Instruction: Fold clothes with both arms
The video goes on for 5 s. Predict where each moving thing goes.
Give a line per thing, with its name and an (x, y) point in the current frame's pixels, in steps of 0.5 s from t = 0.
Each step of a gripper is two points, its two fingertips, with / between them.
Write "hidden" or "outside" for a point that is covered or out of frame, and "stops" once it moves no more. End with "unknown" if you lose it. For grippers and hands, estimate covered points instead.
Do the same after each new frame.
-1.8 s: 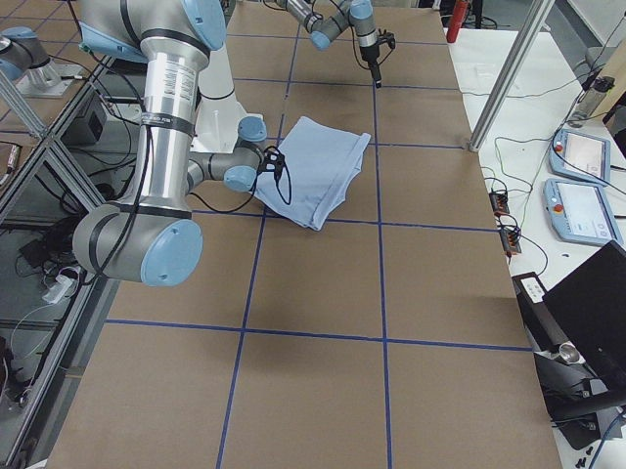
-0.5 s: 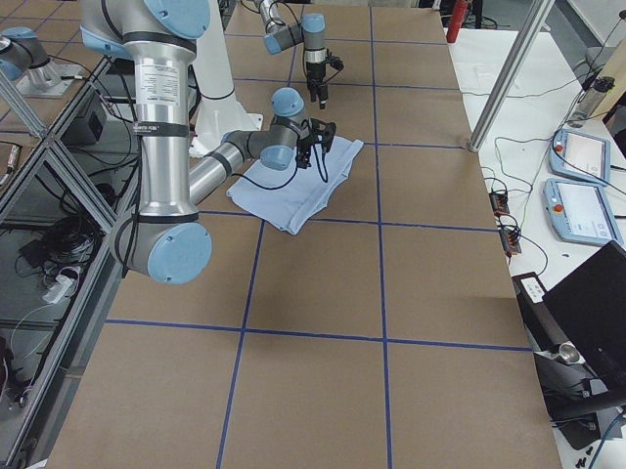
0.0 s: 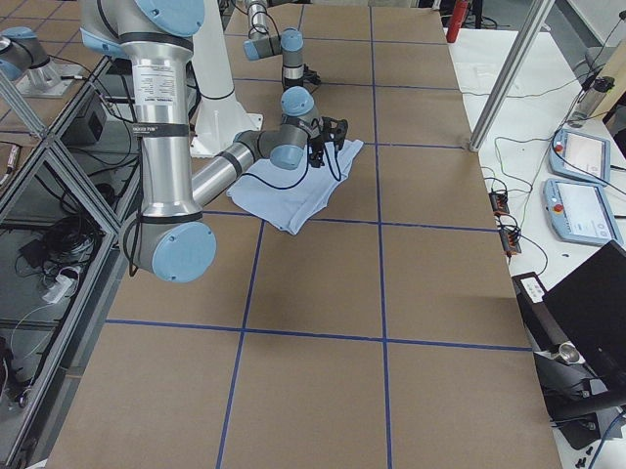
light blue shirt: (293, 176) (293, 176) (293, 176) (293, 176) (310, 167) (327, 157) (344, 148) (351, 148) stops
robot's left gripper: (291, 116)/(300, 123) (290, 118)/(298, 126) (291, 121)/(298, 128) (295, 125)/(296, 126) (310, 120)/(310, 120) (346, 113)/(346, 113) (382, 114)/(382, 114) (405, 123)/(405, 123) (412, 119)/(413, 121) (406, 98)/(412, 106) (391, 79)/(396, 88)

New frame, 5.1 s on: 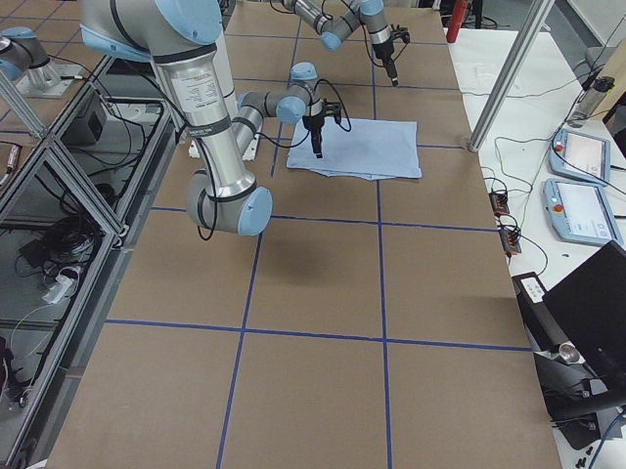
robot's right gripper: (319, 143)/(319, 158) (300, 156)/(302, 168) (296, 161)/(298, 173) (296, 164)/(298, 175) (300, 169)/(303, 179) (304, 174)/(306, 184) (314, 161)/(318, 172) (317, 163)/(321, 175) (314, 165)/(318, 178) (318, 174)/(322, 187) (323, 180)/(327, 193)

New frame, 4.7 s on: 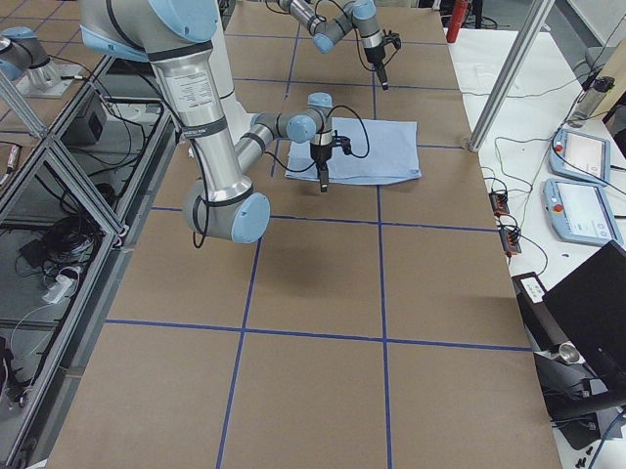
robot's left gripper: (382, 82)/(385, 91) (382, 82)/(385, 91) (358, 93)/(363, 99) (318, 99)/(326, 104) (299, 109)/(309, 117) (299, 113)/(308, 120) (301, 116)/(308, 123) (304, 120)/(306, 122) (305, 119)/(305, 119) (299, 113)/(300, 114) (297, 113)/(298, 113)
robot's right gripper: (320, 179)/(324, 192) (325, 174)/(329, 187) (325, 149)/(329, 164) (322, 136)/(323, 154) (323, 137)/(324, 156) (324, 138)/(324, 157) (324, 138)/(325, 157) (325, 138)/(325, 157) (324, 139)/(324, 158) (317, 139)/(312, 157) (302, 144)/(293, 160)

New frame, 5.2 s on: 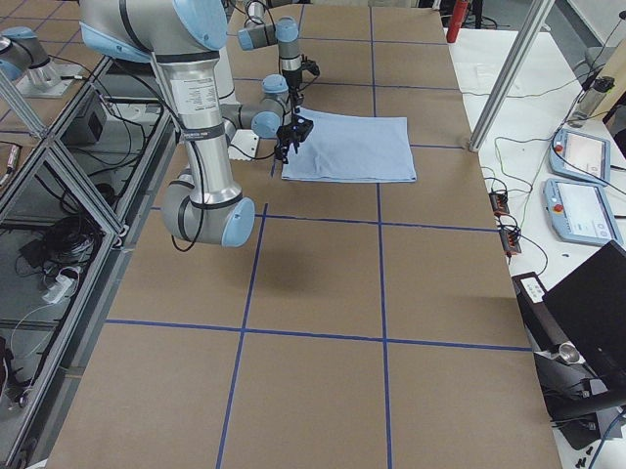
light blue shirt: (348, 148) (348, 148) (348, 148) (348, 148) (348, 148) (348, 148) (348, 147) (346, 146) (337, 142) (327, 138) (335, 139)
robot's left gripper: (297, 113)/(297, 114) (297, 114)/(297, 114) (297, 114)/(297, 114) (297, 114)/(297, 114) (297, 114)/(297, 114) (297, 114)/(297, 114) (297, 114)/(297, 115) (293, 112)/(294, 113) (272, 101)/(272, 102) (277, 97)/(277, 98) (305, 95)/(306, 96)
robot's right gripper: (297, 148)/(286, 163) (290, 154)/(278, 169) (290, 156)/(278, 170) (289, 156)/(278, 171) (289, 158)/(278, 171) (287, 161)/(281, 168) (290, 159)/(289, 159) (292, 150)/(292, 151) (280, 137)/(280, 137) (291, 130)/(290, 130) (324, 129)/(324, 129)

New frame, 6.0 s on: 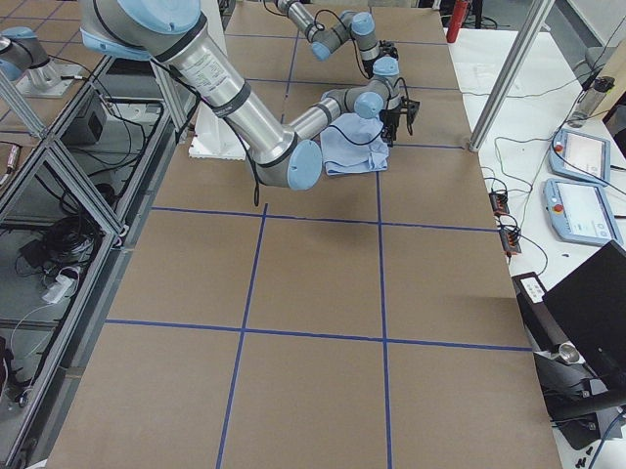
robot's left gripper: (378, 93)/(381, 97) (378, 86)/(385, 96) (378, 84)/(384, 94) (378, 84)/(384, 93) (377, 84)/(382, 93) (377, 84)/(382, 93) (376, 83)/(382, 92) (375, 82)/(381, 90) (382, 57)/(384, 66) (393, 14)/(391, 25) outside
robot's right gripper: (393, 141)/(390, 146) (400, 128)/(394, 144) (380, 142)/(378, 154) (376, 152)/(377, 163) (376, 154)/(378, 164) (375, 156)/(377, 167) (378, 163)/(380, 174) (389, 170)/(394, 180) (403, 178)/(411, 191) (413, 207)/(424, 230) (383, 248)/(392, 279)

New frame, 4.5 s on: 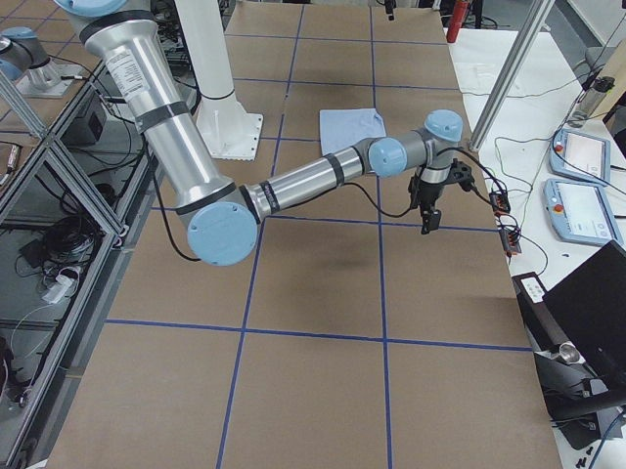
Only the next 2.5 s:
robot's left gripper: (393, 13)/(391, 24) outside outside outside/(354, 1) stops
robot's right gripper: (413, 209)/(424, 232) (382, 249)/(390, 280) (354, 270)/(359, 303) (343, 281)/(341, 314) (337, 291)/(333, 325) (335, 294)/(333, 329)

